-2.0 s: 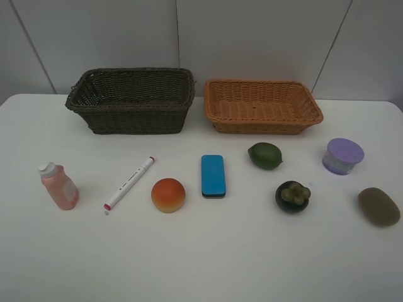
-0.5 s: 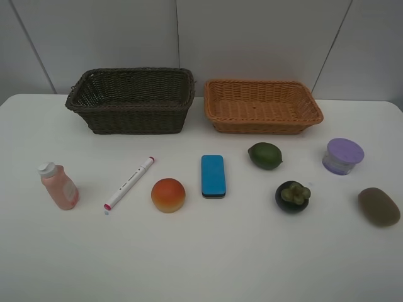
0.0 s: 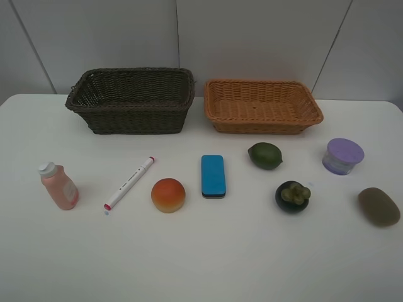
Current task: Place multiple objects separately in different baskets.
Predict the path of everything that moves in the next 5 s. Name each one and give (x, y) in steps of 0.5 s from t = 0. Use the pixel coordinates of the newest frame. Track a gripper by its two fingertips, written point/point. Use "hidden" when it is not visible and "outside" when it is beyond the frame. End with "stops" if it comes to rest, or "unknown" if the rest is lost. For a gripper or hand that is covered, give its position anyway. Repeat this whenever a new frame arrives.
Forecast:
black robot gripper: outside outside outside outside outside outside (396, 194)/(402, 188) (389, 199)/(402, 188) (381, 204)/(396, 190) (372, 209)/(389, 193) (363, 215)/(381, 196)

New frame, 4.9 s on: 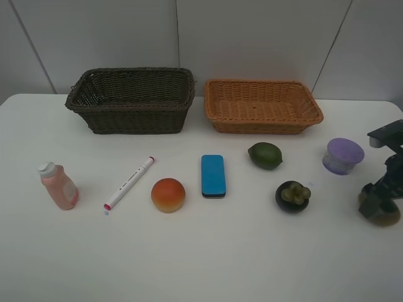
brown kiwi: (379, 207) (379, 207) (379, 207) (382, 205) (382, 205) (388, 179) (367, 128) (324, 77) (294, 66) (284, 79) (283, 83)
black robot gripper: (363, 215)/(382, 196) (359, 219)/(379, 200) (358, 221)/(380, 201) (368, 217)/(382, 200) (368, 217)/(382, 200) (373, 191)/(387, 174) (352, 143)/(365, 126) (313, 97)/(325, 82) (280, 83)/(293, 71) (268, 93)/(282, 84) (267, 96)/(281, 88)

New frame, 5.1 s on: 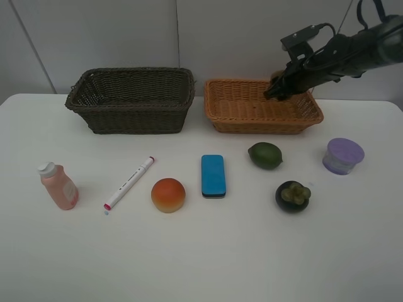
brown kiwi: (283, 84) (265, 107) stops
black robot gripper: (267, 96)/(281, 88) (265, 96)/(277, 98) (265, 96)/(276, 98) (268, 88)/(280, 91) (288, 100)/(313, 101) (314, 116)/(353, 114) (321, 129)/(363, 127) (324, 140)/(365, 140) (323, 147)/(365, 148) (321, 154)/(364, 154) (320, 159)/(364, 159)

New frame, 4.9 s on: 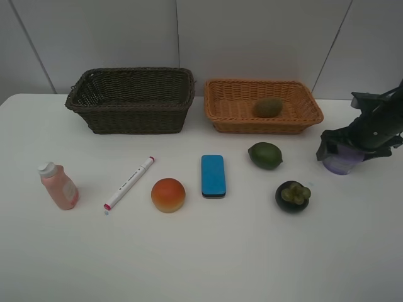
purple lidded round container: (343, 156) (342, 156) (341, 157) (342, 157) (348, 145) (327, 127) (274, 112) (221, 98) (167, 83) (159, 81) (153, 80)
black robot gripper: (319, 159)/(364, 159) (321, 159)/(362, 159) (322, 159)/(361, 159) (323, 159)/(362, 159) (329, 148)/(370, 148) (308, 129)/(349, 128) (256, 114)/(295, 111) (203, 100)/(240, 95) (151, 85)/(185, 78) (144, 84)/(172, 79) (138, 84)/(162, 80)

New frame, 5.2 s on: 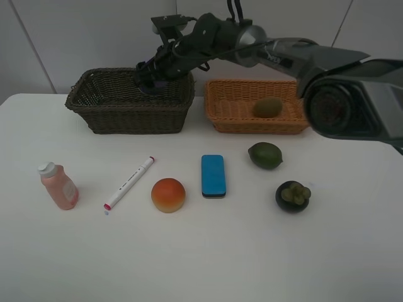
purple lidded round container: (152, 79) (154, 85) (153, 88) (147, 98) (141, 105) stops
black robot gripper: (137, 84)/(159, 79) (142, 93)/(158, 83) (143, 95)/(157, 88) (139, 95)/(152, 96) (139, 94)/(151, 96) (141, 91)/(153, 92) (149, 81)/(163, 79) (174, 79)/(187, 72) (205, 88)/(220, 75) (241, 117)/(257, 104) (258, 147)/(275, 136)

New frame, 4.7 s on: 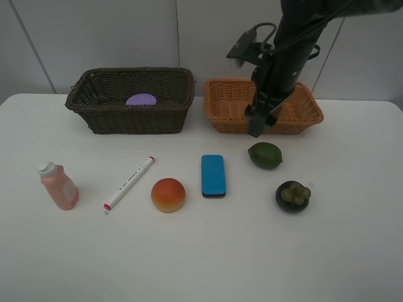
green lime: (265, 155) (265, 155) (265, 155) (265, 156) (265, 156) (265, 157) (266, 152) (268, 144) (271, 135) (278, 118) (284, 100)
black robot gripper: (254, 136)/(271, 124) (260, 153)/(277, 143) (258, 172)/(273, 159) (258, 170)/(273, 157) (258, 169)/(272, 156) (259, 167)/(271, 154) (260, 163)/(273, 150) (261, 156)/(275, 143) (263, 147)/(278, 134) (270, 128)/(285, 117) (277, 109)/(292, 100)

